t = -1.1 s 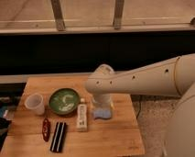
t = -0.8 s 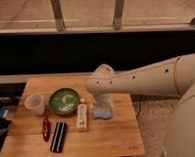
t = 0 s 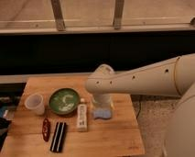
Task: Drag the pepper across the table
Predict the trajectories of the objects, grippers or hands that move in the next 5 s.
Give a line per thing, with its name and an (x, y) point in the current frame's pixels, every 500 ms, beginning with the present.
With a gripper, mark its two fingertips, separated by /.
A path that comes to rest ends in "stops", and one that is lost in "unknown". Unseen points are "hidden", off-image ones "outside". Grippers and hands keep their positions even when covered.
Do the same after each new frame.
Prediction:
robot's right gripper: (93, 112)/(111, 109) (93, 112)/(111, 109) (93, 112)/(111, 109) (93, 112)/(111, 109) (87, 113)/(106, 109) (57, 121)/(77, 114) (49, 125)/(69, 116) (45, 130)/(64, 120) (38, 134)/(58, 124) (31, 136)/(51, 126) (28, 137)/(47, 127)

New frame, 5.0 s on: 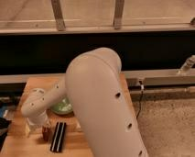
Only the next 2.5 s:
red pepper: (46, 130) (44, 132) (41, 135) (37, 136) (29, 134) (23, 132)
robot's right gripper: (28, 137)/(47, 127) (31, 138)/(46, 129) (38, 134)/(41, 132) (36, 134)/(38, 133) (27, 133)/(29, 132) (19, 132)/(20, 131)

